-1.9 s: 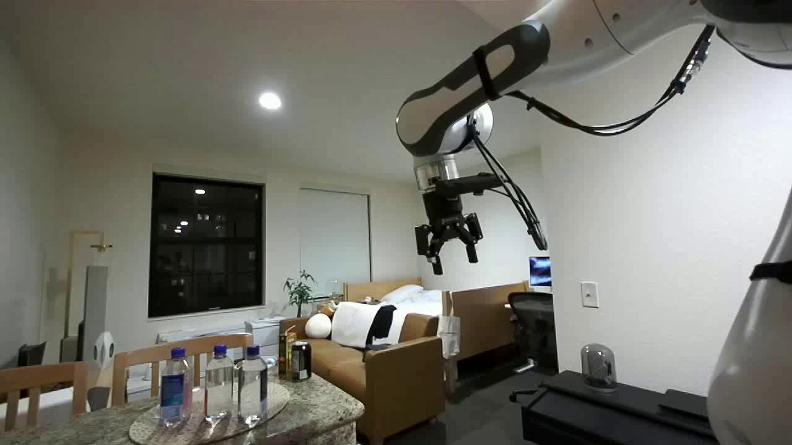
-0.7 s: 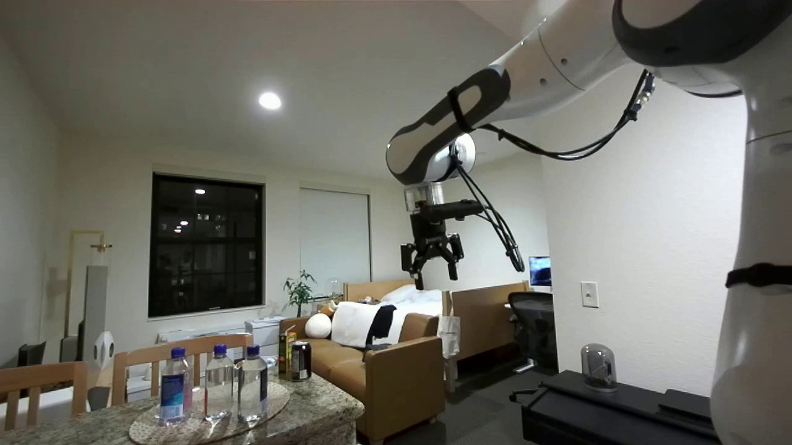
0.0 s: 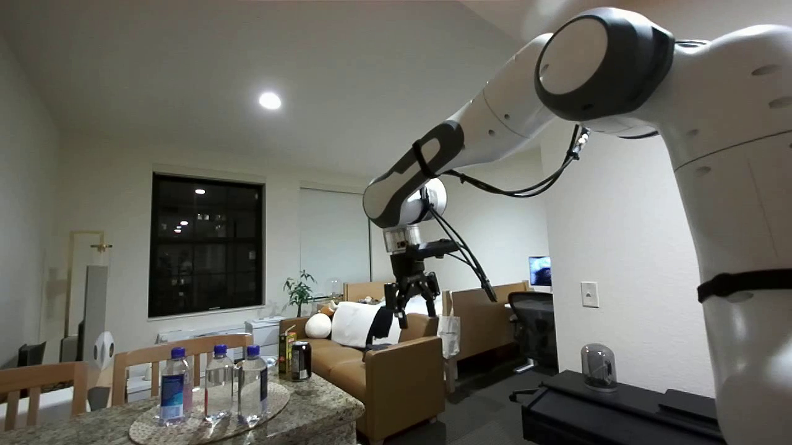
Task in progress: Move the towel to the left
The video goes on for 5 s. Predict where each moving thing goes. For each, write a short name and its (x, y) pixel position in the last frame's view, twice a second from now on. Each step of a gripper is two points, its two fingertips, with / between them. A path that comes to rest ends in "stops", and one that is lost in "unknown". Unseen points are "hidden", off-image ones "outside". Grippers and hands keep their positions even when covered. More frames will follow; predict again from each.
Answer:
gripper: (432, 316)/(406, 327) (431, 319)/(405, 331) (427, 332)/(403, 346) (411, 353)/(388, 367) (402, 388)/(382, 403) (400, 388)/(380, 403) (388, 379)/(368, 394) (382, 400)/(358, 414) (389, 385)/(367, 395) (404, 373)/(384, 379) (386, 394)/(366, 400)

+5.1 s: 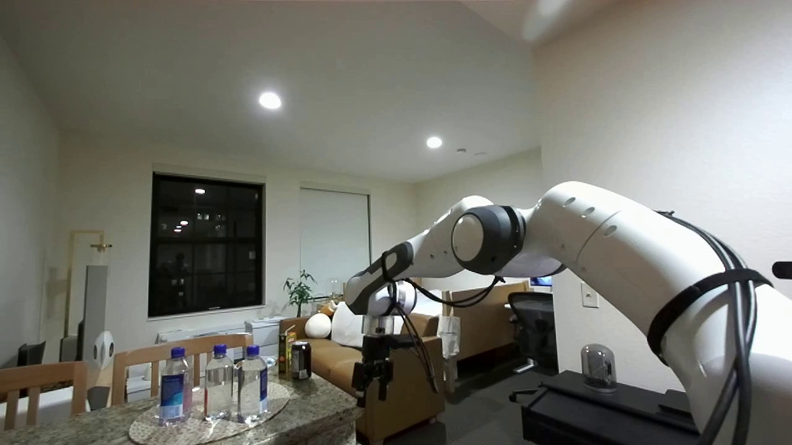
gripper: (383, 399)/(363, 406) (385, 408)/(367, 418) outside outside outside outside outside outside outside outside outside

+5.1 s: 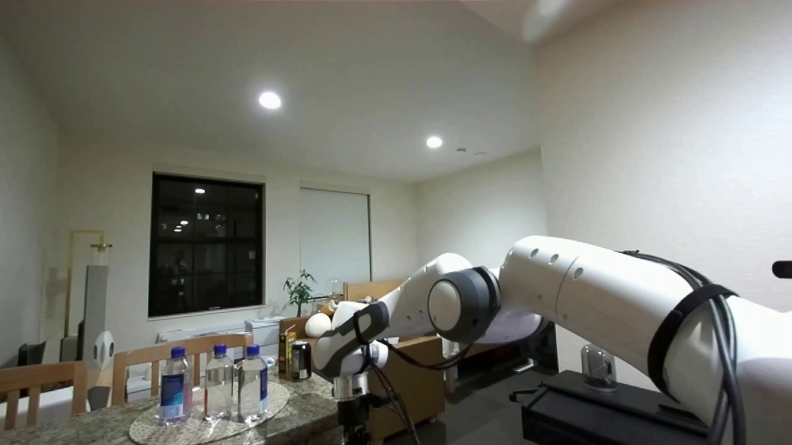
dark grey towel: hidden hidden (323, 433) (317, 431) (295, 431) hidden hidden hidden hidden hidden hidden
gripper: outside outside (334, 430)/(333, 430) (328, 428)/(327, 428) (303, 429)/(302, 429) (270, 443)/(268, 443) outside outside outside outside outside

